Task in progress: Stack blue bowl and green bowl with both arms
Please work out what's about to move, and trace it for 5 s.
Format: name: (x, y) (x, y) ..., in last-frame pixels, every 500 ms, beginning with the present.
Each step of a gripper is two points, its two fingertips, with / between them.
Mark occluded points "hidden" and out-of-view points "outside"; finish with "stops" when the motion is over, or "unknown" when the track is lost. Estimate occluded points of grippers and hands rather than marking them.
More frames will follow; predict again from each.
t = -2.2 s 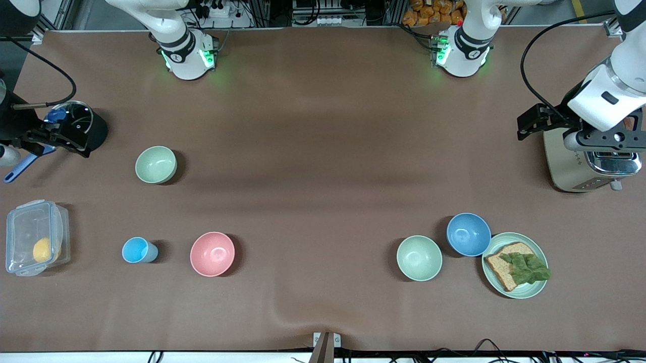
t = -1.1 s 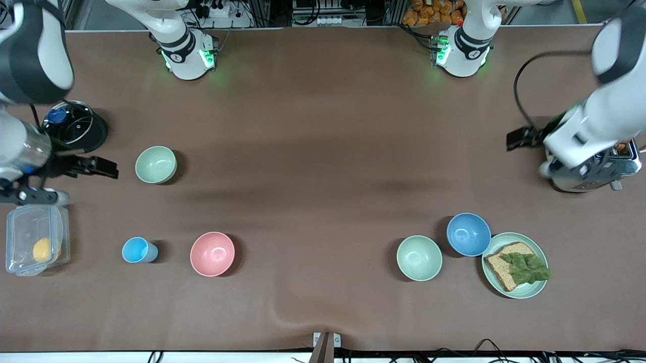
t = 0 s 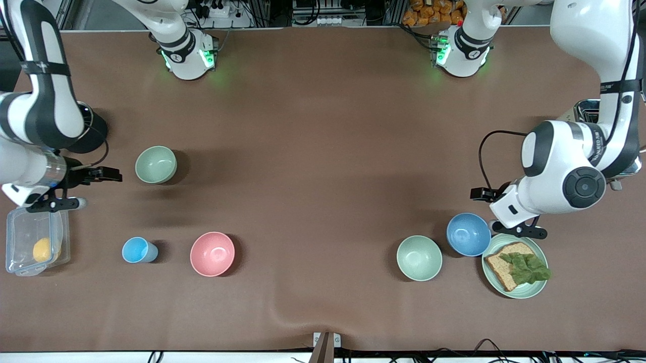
green bowl: (155, 164) (155, 164) (155, 164) (155, 164) (176, 162) (197, 160) (246, 154) (293, 151) (321, 149) (328, 149) (329, 149)
blue bowl: (468, 234) (468, 234) (468, 234) (468, 234) (468, 234) (468, 234) (468, 235) (476, 237) (475, 229) (456, 213) (430, 201)
robot's left gripper: (475, 197)/(506, 202) (467, 203)/(497, 208) (466, 214)/(493, 217) (465, 227)/(492, 228) (470, 231)/(497, 231) (477, 233)/(500, 232) (484, 233)/(487, 233) (495, 238)/(497, 238) (492, 229)/(494, 229) (480, 213)/(481, 213) (449, 199)/(451, 199)
robot's right gripper: (90, 182)/(120, 178) (111, 179)/(137, 174) (123, 177)/(146, 170) (136, 176)/(144, 174) (144, 173)/(145, 173) (177, 165)/(178, 165) (226, 156)/(228, 156) (272, 151)/(273, 151) (306, 146)/(307, 146) (313, 145)/(314, 145) (307, 144)/(321, 150)

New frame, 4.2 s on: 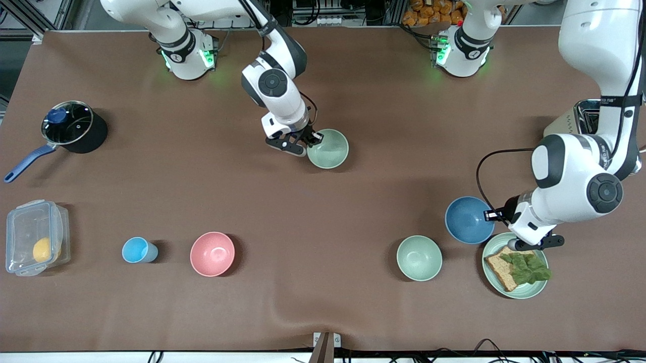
blue bowl: (469, 220) (443, 207) (417, 195) (391, 182) (373, 168) (359, 158) (347, 150) (338, 147) (331, 148) stops
robot's left gripper: (487, 218)/(489, 218) (468, 210)/(470, 210) (431, 191)/(432, 191) (408, 179)/(409, 179) (388, 163)/(390, 163) (378, 152)/(379, 151) (366, 143)/(368, 143) (354, 139)/(355, 138) (348, 143)/(350, 142) (344, 147)/(349, 145) (338, 156)/(361, 147)
robot's right gripper: (310, 145)/(311, 145) (311, 145)/(316, 147) (305, 145)/(325, 156) (298, 149)/(309, 169) (307, 148)/(314, 171) stops

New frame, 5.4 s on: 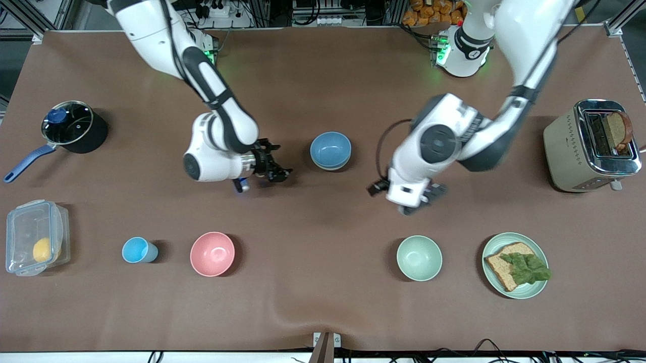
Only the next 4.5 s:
robot's left gripper: (376, 190)/(401, 175) (458, 214)/(486, 199) (489, 210)/(522, 201) (533, 211)/(568, 204) (525, 181)/(563, 174) (531, 140)/(571, 137) (521, 130)/(562, 130) (518, 131)/(559, 129) (524, 136)/(563, 134) (533, 138)/(573, 136)
robot's right gripper: (279, 148)/(290, 169) (250, 144)/(265, 165) (205, 143)/(223, 160) (167, 138)/(190, 153) (147, 137)/(174, 153) (117, 143)/(148, 155) (86, 156)/(123, 153) (76, 160)/(116, 153) stops

